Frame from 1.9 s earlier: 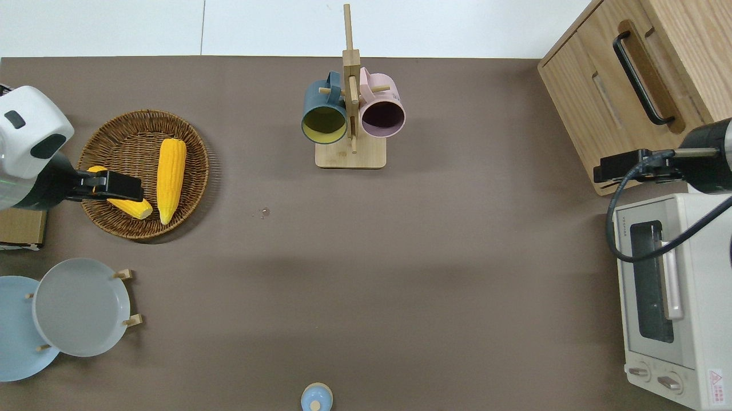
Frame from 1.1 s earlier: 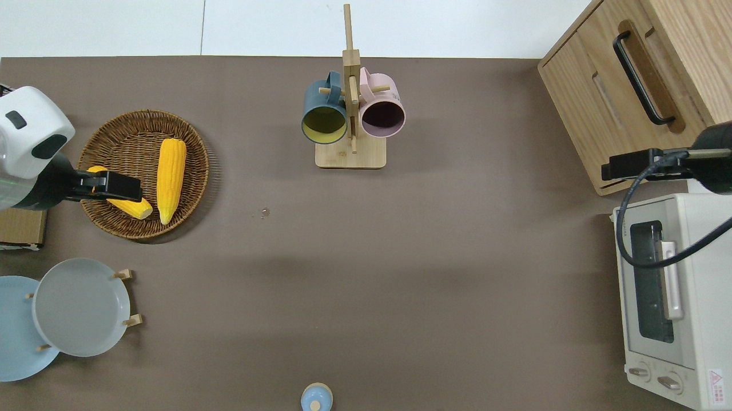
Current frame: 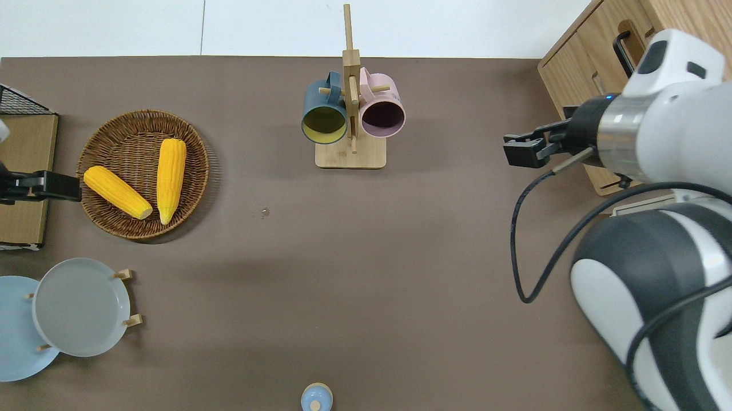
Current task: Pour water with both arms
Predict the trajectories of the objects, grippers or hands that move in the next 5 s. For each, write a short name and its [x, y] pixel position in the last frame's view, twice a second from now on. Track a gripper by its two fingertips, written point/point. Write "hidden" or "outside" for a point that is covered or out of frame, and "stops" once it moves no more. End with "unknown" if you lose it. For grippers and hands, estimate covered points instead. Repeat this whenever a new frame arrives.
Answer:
left gripper: [81, 183]/[81, 196] [19, 185]/[19, 198] outside outside outside outside outside outside outside outside outside
right gripper: [504, 144]/[509, 158] [456, 150]/[466, 163] [427, 149]/[441, 161] [408, 146]/[421, 158] [395, 141]/[409, 150] [388, 135]/[404, 142] [388, 131]/[405, 138] [388, 127]/[405, 134] [387, 123]/[405, 129] [387, 119]/[403, 124] [390, 118]/[401, 121]

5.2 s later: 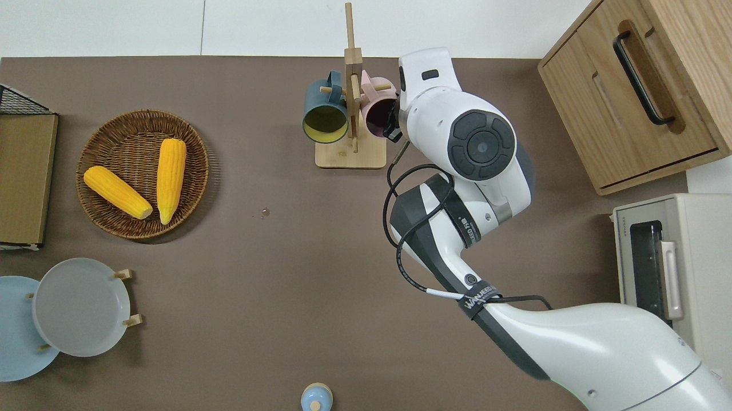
pink mug: [381, 106] [383, 106] [385, 105] [387, 103] [390, 101] [393, 98] [401, 95] [422, 90] [483, 97] [520, 146] [524, 204]
right gripper: [392, 118]/[401, 121] [398, 117]/[407, 120] [399, 115]/[409, 119] [401, 113]/[410, 117] [403, 111]/[412, 115] [406, 109]/[415, 112] [414, 106]/[423, 109] [436, 100]/[445, 104] [499, 106]/[509, 109] [540, 151]/[550, 154] [546, 209]/[557, 211]

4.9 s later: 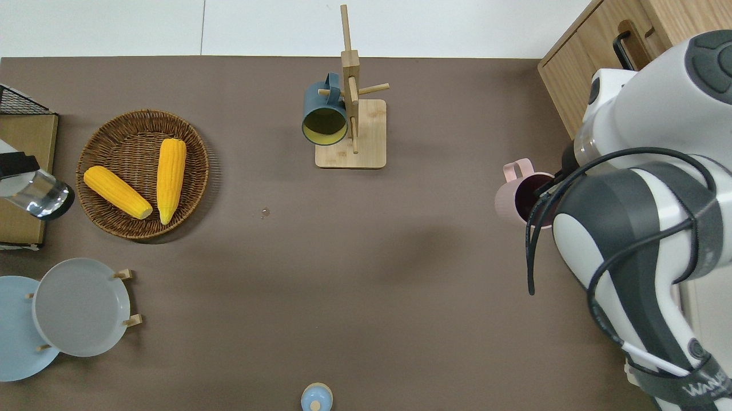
pink mug: [528, 198] [489, 243] [396, 266] [322, 272] [282, 275] [266, 274] [254, 274] [243, 273] [244, 270] [245, 268] [238, 264]
white and silver bottle: [18, 178] [54, 208] [99, 238] [117, 249] [123, 251] [126, 253] [130, 254] [133, 256] stops
left gripper: [37, 162]/[25, 190] [90, 210]/[70, 229] [135, 244]/[114, 260] [151, 256]/[130, 272] [156, 257]/[134, 273] [159, 258]/[137, 274] [162, 260]/[140, 275] stops
right gripper: [550, 203]/[560, 205] [516, 244]/[528, 245] [417, 265]/[430, 266] [341, 274]/[354, 275] [296, 278]/[308, 279] [278, 279]/[289, 280] [263, 279]/[274, 280] [249, 278]/[260, 280] [249, 275]/[260, 276] [248, 272]/[261, 273] [239, 265]/[260, 267]

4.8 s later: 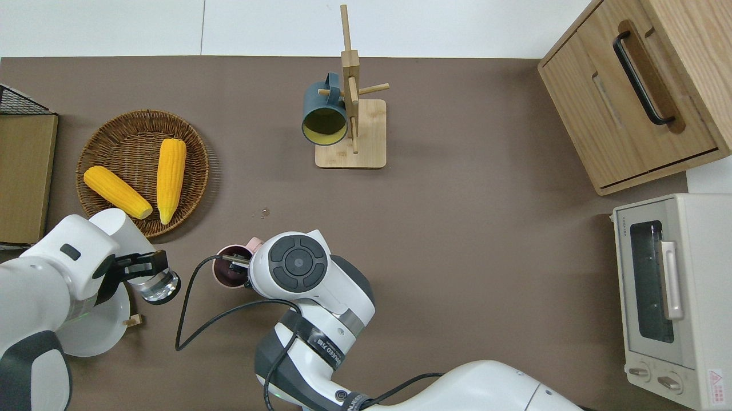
white and silver bottle: [134, 256] [138, 257] [146, 261] [164, 272] [187, 296] [208, 314] [221, 323] [222, 321] [218, 319] [214, 315] [214, 314]
left gripper: [166, 261]/[144, 276] [169, 263]/[148, 278] [177, 266]/[154, 281] [194, 278]/[167, 292] [217, 303]/[185, 313] [236, 320]/[199, 326] [247, 327]/[208, 329] [248, 324]/[207, 326] [244, 322]/[202, 324] [242, 317]/[199, 318] [242, 316]/[199, 317]
right gripper: [238, 268]/[260, 271] [240, 259]/[261, 263] [278, 238]/[297, 244] [389, 210]/[399, 220] [490, 195]/[497, 205] [563, 196]/[566, 208] [600, 205]/[601, 218] [593, 204]/[595, 217] stops

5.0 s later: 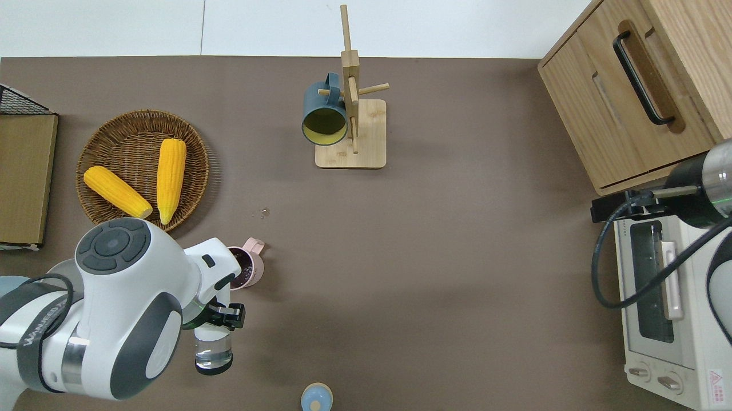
white and silver bottle: [214, 314] [213, 314] [213, 314] [214, 312] [216, 308] [214, 305] [199, 301] [165, 281] [81, 229] [9, 199] hidden
left gripper: [242, 316]/[199, 317] [241, 315]/[198, 316] [242, 315]/[197, 316] [245, 313]/[199, 315] [246, 309]/[201, 312] [245, 310]/[203, 314] [229, 307]/[192, 313] [197, 287]/[166, 297] [111, 229]/[90, 248] [21, 182]/[5, 207] outside

